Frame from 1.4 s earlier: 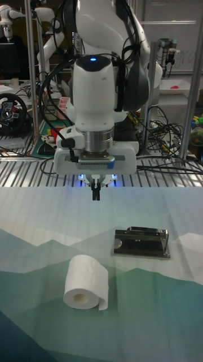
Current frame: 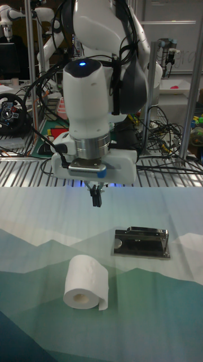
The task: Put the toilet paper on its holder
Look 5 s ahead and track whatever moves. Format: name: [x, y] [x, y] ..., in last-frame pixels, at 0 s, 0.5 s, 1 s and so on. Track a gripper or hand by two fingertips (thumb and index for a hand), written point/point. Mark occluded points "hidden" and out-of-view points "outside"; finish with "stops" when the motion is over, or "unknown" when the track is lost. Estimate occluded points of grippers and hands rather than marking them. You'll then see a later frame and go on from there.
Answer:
robot gripper: [95, 206]/[99, 207] [94, 208]/[98, 209] [93, 210]/[97, 211] [93, 211]/[97, 212] [93, 211]/[97, 212] [92, 211]/[96, 212] [91, 220]/[95, 221] [90, 229]/[94, 229] [88, 239]/[92, 239] [86, 249]/[90, 250] [83, 259]/[88, 259]

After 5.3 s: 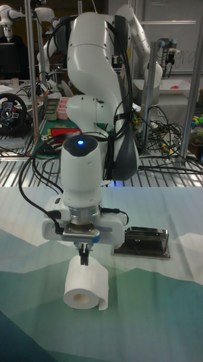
robot gripper: [82, 264]/[86, 265] [81, 267]/[85, 267] [80, 269]/[84, 269] [80, 270]/[83, 270] [76, 269]/[87, 271] [69, 269]/[94, 271] [64, 269]/[99, 271] [65, 271]/[99, 273] [65, 274]/[99, 276] [65, 276]/[99, 279] [66, 277]/[99, 279]

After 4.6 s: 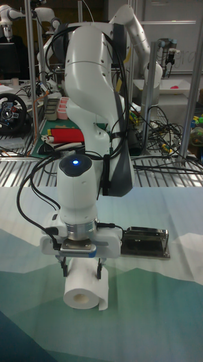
white toilet paper roll: [86, 282] [86, 282] [86, 282] [86, 282] [86, 282] [87, 283] [87, 283] [87, 278] [88, 274] [88, 268] [89, 262]
robot gripper: [65, 276]/[99, 279] [66, 277]/[99, 280] [67, 278]/[99, 281] [68, 279]/[98, 282] [69, 279]/[98, 282] [70, 280]/[98, 283] [71, 281]/[98, 284] [71, 274]/[97, 280] [72, 266]/[97, 275] [73, 259]/[96, 270] [76, 251]/[96, 264]

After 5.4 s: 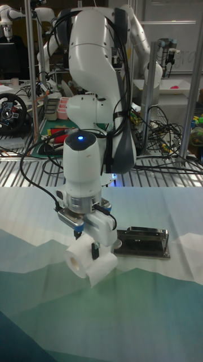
white toilet paper roll: [90, 257] [91, 255] [93, 253] [92, 253] [92, 254] [92, 251] [93, 248] [94, 244] [95, 241] [96, 238] [97, 235]
robot gripper: [78, 245]/[95, 259] [80, 242]/[96, 256] [82, 240]/[97, 254] [82, 240]/[96, 254] [82, 240]/[96, 255] [83, 238]/[95, 253] [85, 234]/[95, 249] [87, 230]/[95, 245] [90, 226]/[95, 242] [93, 223]/[95, 239] [95, 220]/[96, 236]

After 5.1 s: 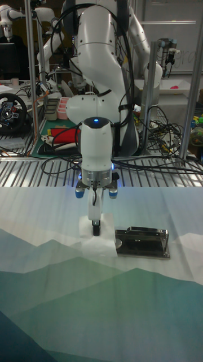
white toilet paper roll: [97, 235] [97, 234] [98, 234] [98, 234] [99, 234] [100, 235] [101, 236] [104, 238] [107, 240] [110, 242] [113, 244]
robot gripper: [96, 219]/[96, 235] [97, 219]/[96, 235] [97, 219]/[97, 235] [97, 218]/[97, 234] [97, 219]/[98, 235] [98, 219]/[99, 236] [99, 220]/[100, 237] [102, 222]/[103, 239] [105, 224]/[106, 240] [108, 225]/[109, 242] [111, 227]/[112, 243]

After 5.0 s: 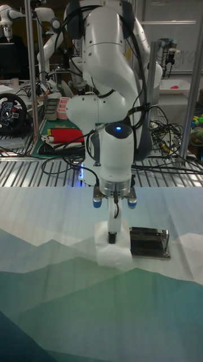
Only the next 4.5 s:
white toilet paper roll: [113, 244] [115, 243] [116, 243] [118, 243] [119, 243] [120, 243] [121, 243] [122, 243] [123, 243] [124, 242]
chrome toilet paper holder: [142, 243] [145, 243] [147, 243] [148, 243] [149, 243] [150, 243] [151, 243] [143, 245] [132, 246] [122, 247]
robot gripper: [111, 227]/[112, 243] [112, 226]/[114, 243] [113, 226]/[115, 242] [115, 226]/[116, 242] [117, 226]/[118, 242] [118, 226]/[119, 242] [119, 226]/[120, 242] [120, 226]/[121, 242] [121, 225]/[122, 242] [122, 225]/[123, 242]
human hand: outside outside outside outside outside outside [172, 242]/[170, 230] [175, 245]/[171, 234] [178, 249]/[172, 240] [182, 253]/[173, 245]

